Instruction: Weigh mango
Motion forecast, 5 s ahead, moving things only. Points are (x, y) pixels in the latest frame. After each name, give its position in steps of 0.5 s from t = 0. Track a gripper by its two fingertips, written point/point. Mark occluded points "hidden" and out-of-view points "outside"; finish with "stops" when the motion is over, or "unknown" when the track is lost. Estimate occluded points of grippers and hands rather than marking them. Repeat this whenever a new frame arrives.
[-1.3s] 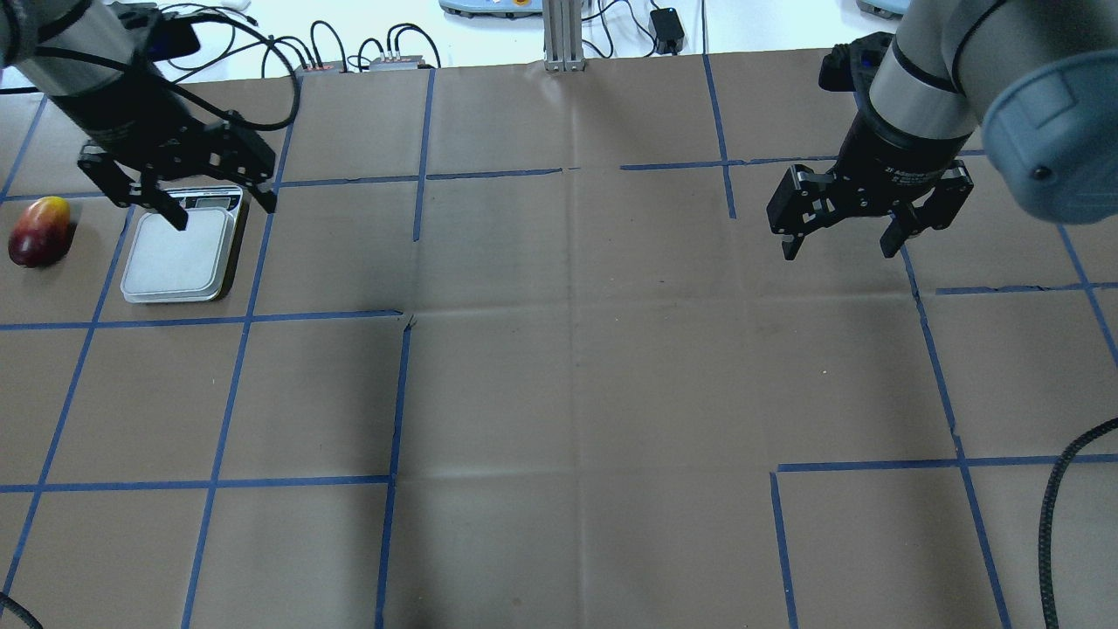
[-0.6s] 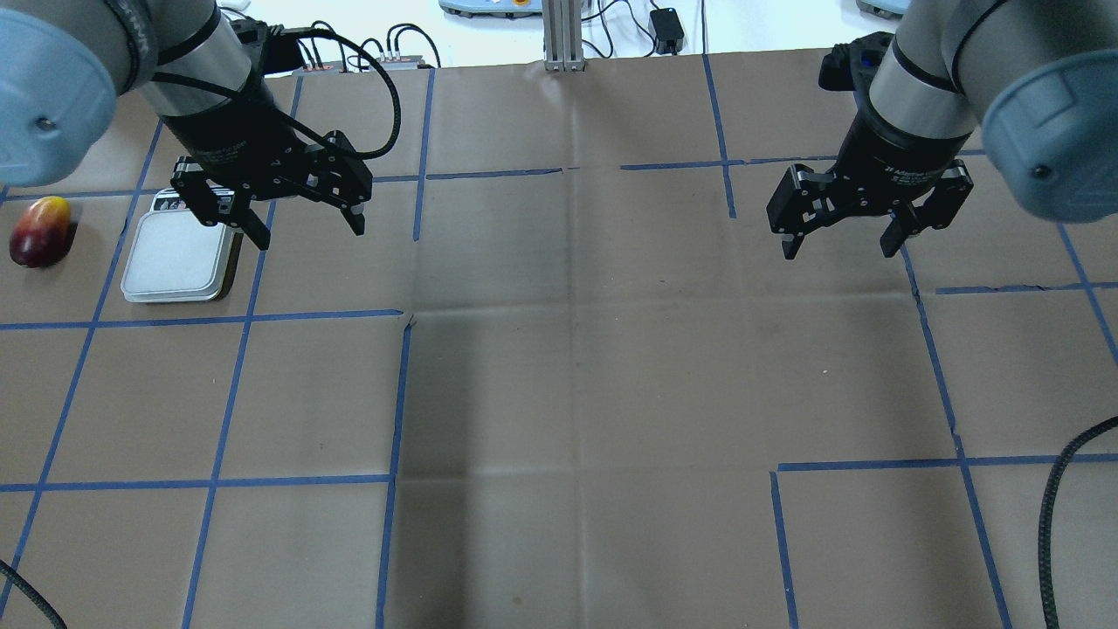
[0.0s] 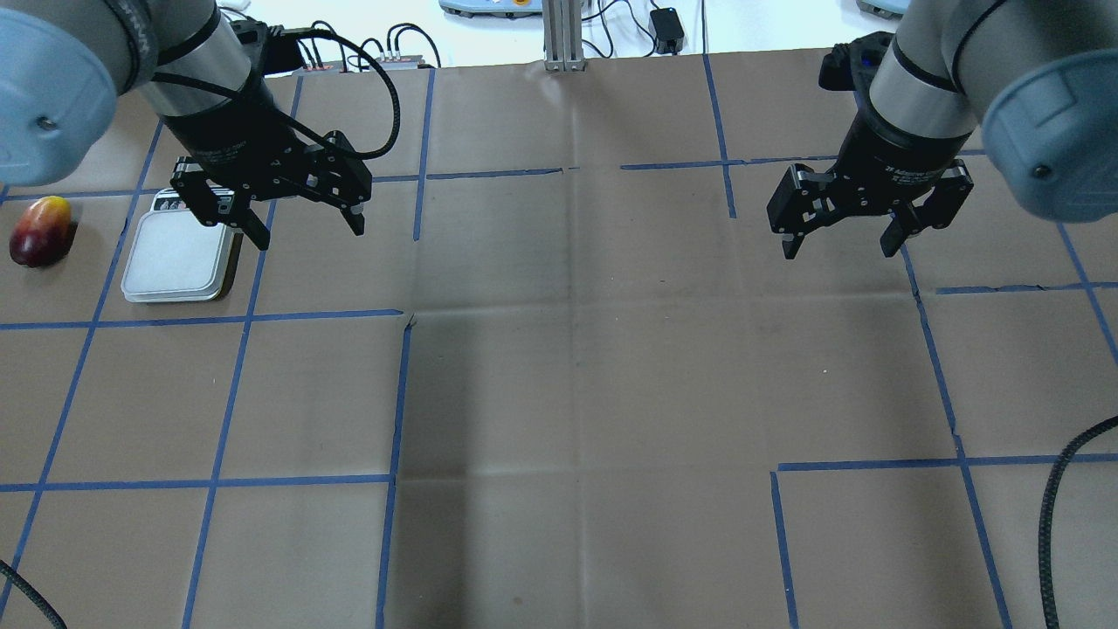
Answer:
red and yellow mango: (40, 232) (40, 232) (40, 232) (40, 232) (43, 232) (41, 228) (92, 222) (136, 222) (148, 224) (161, 226) (164, 227)
robot's left gripper: (271, 242)/(357, 228) (141, 213)/(222, 204) (25, 195)/(93, 191) (3, 198)/(63, 195) (20, 224)/(72, 219) (40, 232)/(74, 227) (97, 221)/(131, 218) (154, 227)/(188, 226) (138, 206)/(192, 205) (175, 147)/(244, 142) (281, 132)/(362, 122)

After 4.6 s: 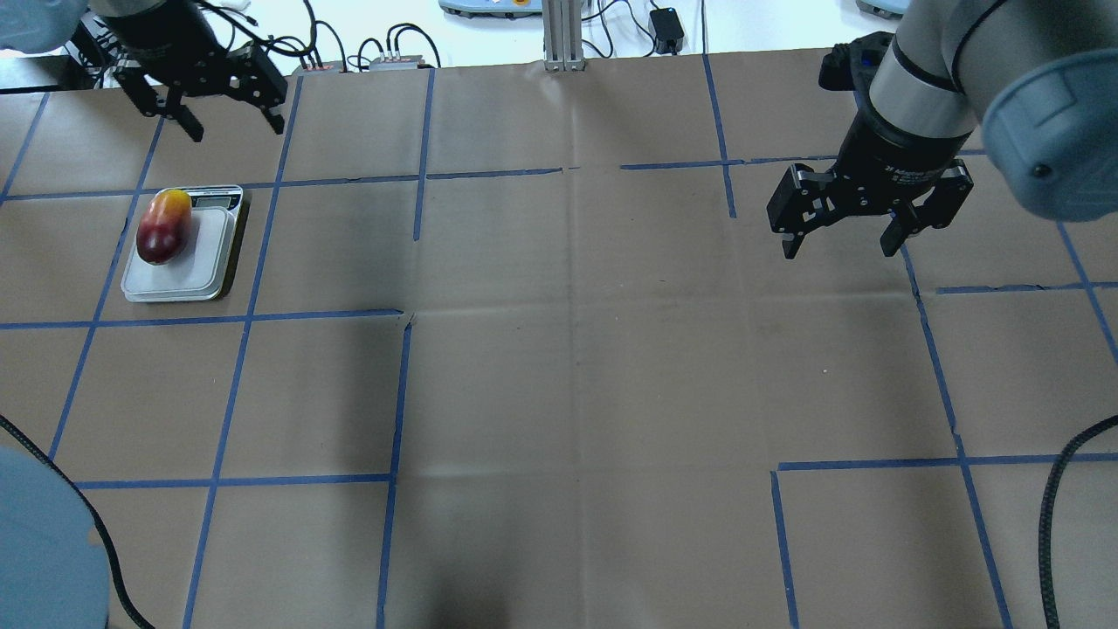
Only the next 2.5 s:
robot's left gripper: (203, 137)/(277, 130) (291, 140)/(372, 130) (292, 183)/(375, 174) (285, 197)/(366, 189) (281, 198)/(362, 189) (260, 216)/(343, 205)

